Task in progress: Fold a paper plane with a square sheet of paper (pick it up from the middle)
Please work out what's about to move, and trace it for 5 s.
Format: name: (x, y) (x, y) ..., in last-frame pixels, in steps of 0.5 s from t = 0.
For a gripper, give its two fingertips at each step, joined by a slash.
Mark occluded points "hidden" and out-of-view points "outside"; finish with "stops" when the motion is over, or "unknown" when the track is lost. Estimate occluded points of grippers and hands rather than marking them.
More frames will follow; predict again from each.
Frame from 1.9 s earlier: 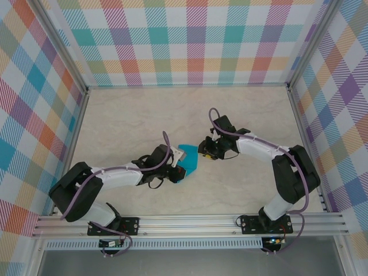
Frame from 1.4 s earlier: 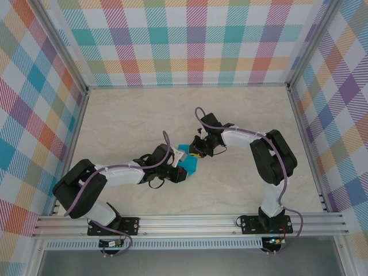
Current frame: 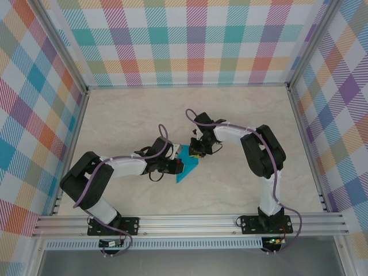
robot's right gripper: (191, 156)/(193, 157) (190, 156)/(193, 157) (190, 156)/(193, 157) (190, 156)/(193, 157) (191, 156)/(193, 157) (191, 156)/(193, 157) (191, 156)/(193, 157) (191, 154)/(195, 155) (202, 155)/(205, 157) (189, 169)/(189, 169) (184, 172)/(184, 172)

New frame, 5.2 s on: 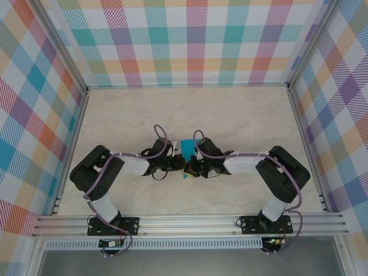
robot's right gripper: (184, 172)/(184, 172) (183, 173)/(183, 173) (184, 175)/(184, 175) (183, 174)/(183, 174) (184, 176)/(184, 176) (190, 165)/(190, 165) (190, 168)/(190, 168) (194, 160)/(194, 160) (194, 162)/(195, 162) (198, 155)/(199, 156) (200, 158)/(200, 158)

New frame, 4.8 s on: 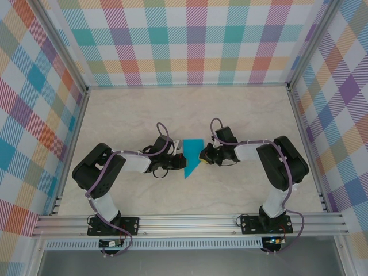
robot's left gripper: (186, 164)/(186, 164) (186, 164)/(186, 164) (186, 164)/(186, 164) (186, 164)/(186, 164) (184, 164)/(186, 163) (180, 157)/(182, 157) (193, 168)/(195, 168) (196, 168)/(198, 167) (195, 172)/(196, 171) (188, 177)/(189, 177) (182, 177)/(183, 176)

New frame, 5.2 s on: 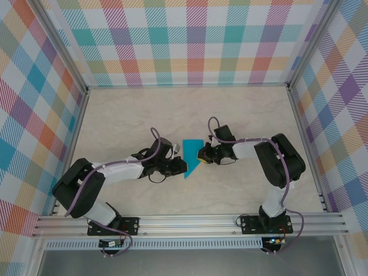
robot's left gripper: (186, 170)/(187, 169) (188, 170)/(188, 170) (187, 169)/(187, 169) (187, 169)/(187, 169) (187, 170)/(187, 170) (187, 170)/(187, 170) (181, 170)/(183, 170) (181, 164)/(184, 163) (180, 165)/(185, 164) (182, 167)/(192, 169) (180, 169)/(190, 173)
robot's right gripper: (198, 158)/(198, 158) (198, 157)/(200, 158) (191, 160)/(192, 160) (192, 164)/(193, 164) (199, 157)/(199, 157) (205, 151)/(206, 152) (205, 151)/(209, 154) (199, 155)/(204, 159) (193, 149)/(198, 152) stops

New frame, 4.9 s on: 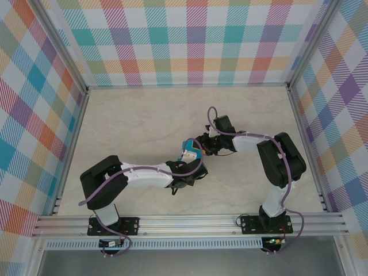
robot's right gripper: (192, 147)/(196, 150) (192, 147)/(196, 150) (192, 148)/(196, 150) (192, 148)/(196, 151) (197, 144)/(202, 148) (201, 151)/(206, 154) (193, 157)/(195, 158) (188, 158)/(190, 159) (188, 159)/(189, 160) (186, 157)/(187, 158) (185, 157)/(187, 158)

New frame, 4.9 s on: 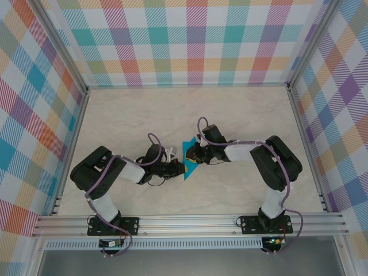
robot's left gripper: (187, 170)/(187, 170) (187, 169)/(187, 169) (187, 168)/(187, 168) (187, 168)/(187, 168) (186, 168)/(187, 167) (185, 169)/(189, 167) (184, 170)/(188, 170) (185, 171)/(185, 171) (181, 175)/(183, 175) (177, 167)/(178, 166) (188, 164)/(188, 164)

